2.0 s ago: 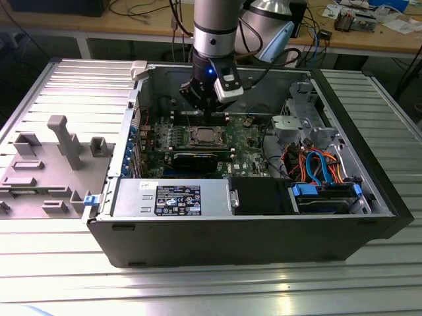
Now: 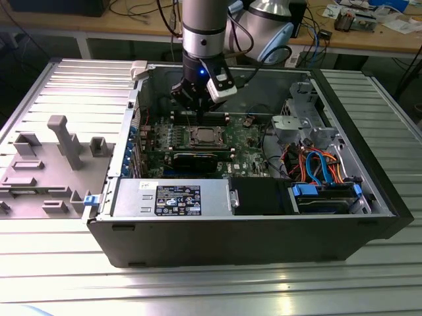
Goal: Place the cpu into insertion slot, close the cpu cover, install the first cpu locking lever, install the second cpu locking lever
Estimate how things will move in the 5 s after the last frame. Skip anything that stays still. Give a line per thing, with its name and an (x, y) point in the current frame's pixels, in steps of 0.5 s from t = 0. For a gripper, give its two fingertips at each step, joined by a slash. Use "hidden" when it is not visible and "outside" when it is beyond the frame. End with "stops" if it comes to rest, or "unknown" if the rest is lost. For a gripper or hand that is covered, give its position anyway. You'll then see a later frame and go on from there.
gripper: (200, 123)/(200, 123) (199, 123)/(198, 123) (196, 123)/(195, 123) (191, 122)/(191, 122) (188, 122)/(187, 122) (184, 122)/(184, 122) (182, 121)/(182, 121) (181, 120)/(181, 120) (180, 117)/(180, 117) (180, 115)/(180, 115) (180, 113)/(180, 113)

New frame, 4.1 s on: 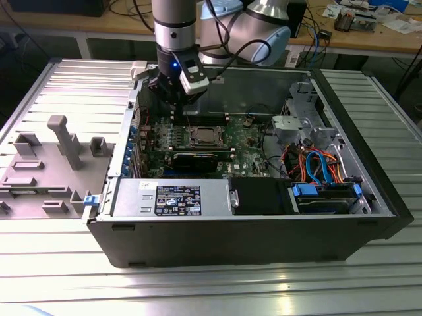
thin metal CPU locking lever: (188, 120) (188, 120) (188, 120) (188, 120) (188, 119) (189, 119) (189, 119) (190, 119) (194, 120) (199, 121) (203, 122)
gripper: (180, 117)/(180, 116) (180, 114)/(180, 114) (180, 112)/(180, 112) (180, 112)/(180, 112) (181, 112)/(181, 112) (183, 112)/(183, 112) (183, 112)/(183, 112) (185, 112)/(185, 112) (189, 112)/(188, 112) (192, 112)/(192, 112) (194, 112)/(193, 112)

